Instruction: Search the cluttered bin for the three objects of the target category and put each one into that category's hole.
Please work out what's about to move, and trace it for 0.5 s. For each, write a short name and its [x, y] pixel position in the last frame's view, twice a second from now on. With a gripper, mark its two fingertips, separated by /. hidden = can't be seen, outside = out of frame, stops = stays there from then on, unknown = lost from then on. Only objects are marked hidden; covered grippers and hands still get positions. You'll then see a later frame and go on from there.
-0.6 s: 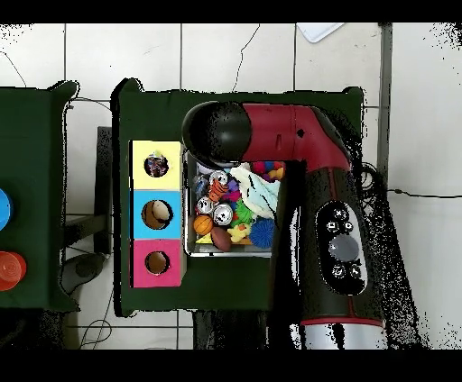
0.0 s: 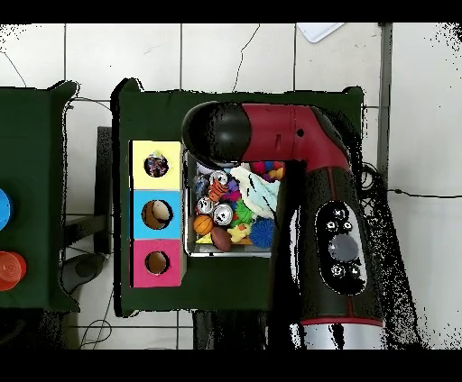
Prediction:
gripper: [225, 131]/[242, 133] [199, 124]/[216, 125]

